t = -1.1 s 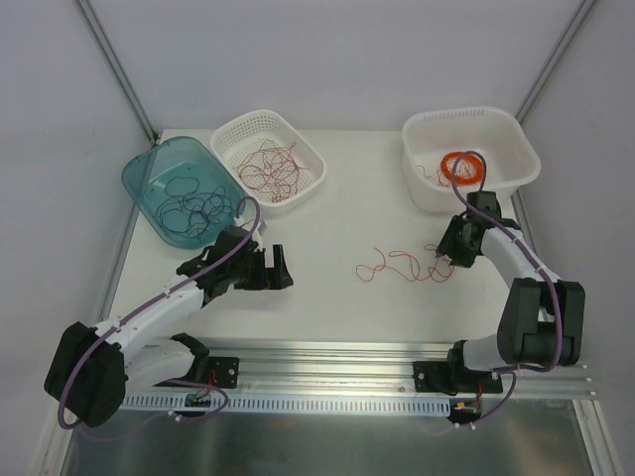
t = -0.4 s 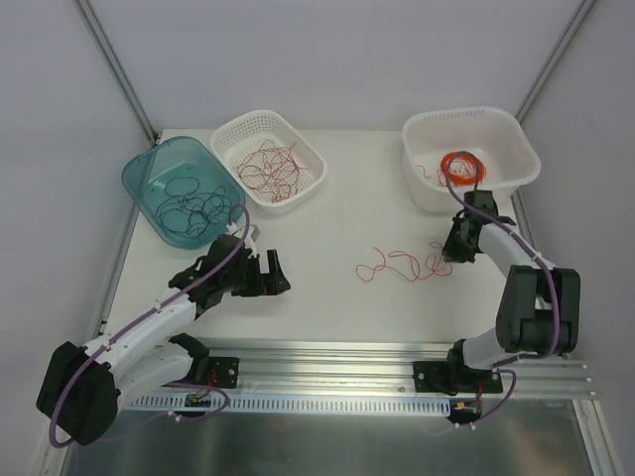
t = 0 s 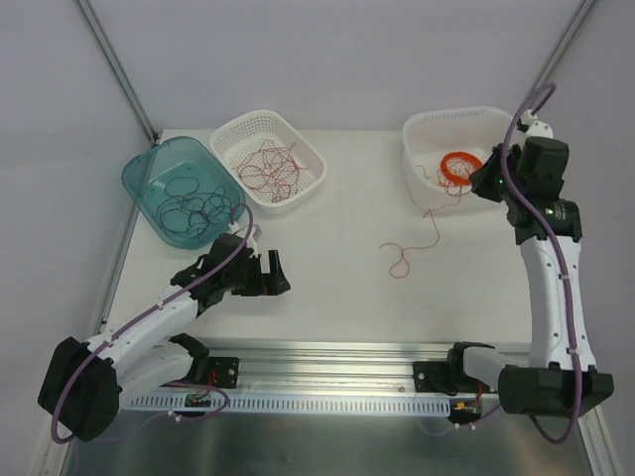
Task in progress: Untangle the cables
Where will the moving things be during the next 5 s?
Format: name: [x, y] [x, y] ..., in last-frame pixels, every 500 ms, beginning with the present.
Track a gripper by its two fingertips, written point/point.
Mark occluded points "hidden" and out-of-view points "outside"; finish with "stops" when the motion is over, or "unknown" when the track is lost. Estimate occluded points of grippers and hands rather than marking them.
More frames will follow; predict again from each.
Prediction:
thin loose orange cable: [432, 218] [469, 159] [464, 124] [437, 184] [437, 184] [437, 184] [436, 184] [435, 183] [435, 183] [435, 182] [441, 175]
robot's left gripper: [260, 285]/[289, 285] [254, 277]/[284, 278] [248, 273]/[279, 273] [243, 276]/[275, 275] [241, 276]/[272, 276] [234, 272]/[266, 272] [229, 272]/[261, 274] stops
robot's right gripper: [473, 177]/[473, 177] [500, 108]/[500, 108] [515, 65]/[515, 65] [476, 135]/[496, 143] [426, 174]/[448, 180] [400, 213]/[414, 225] [399, 219]/[406, 228] [393, 214]/[401, 224] [390, 213]/[397, 222] [400, 217]/[400, 217] [409, 189]/[409, 189]

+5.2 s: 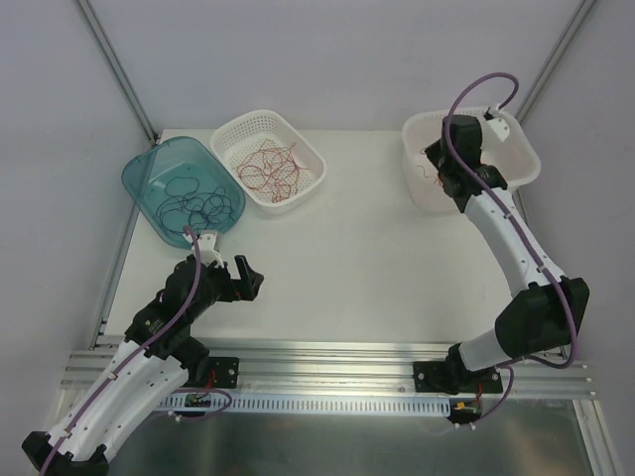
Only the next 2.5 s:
robot's left gripper: [230, 273]/[262, 276] [226, 271]/[259, 273] [223, 269]/[256, 270] [193, 263]/[226, 263] [135, 290]/[172, 294] [102, 323]/[134, 320]
robot's right gripper: [438, 147]/[438, 147] [456, 138]/[476, 159] [477, 150]/[510, 171] [525, 223]/[576, 241] [523, 301]/[576, 317] [512, 338]/[561, 348]

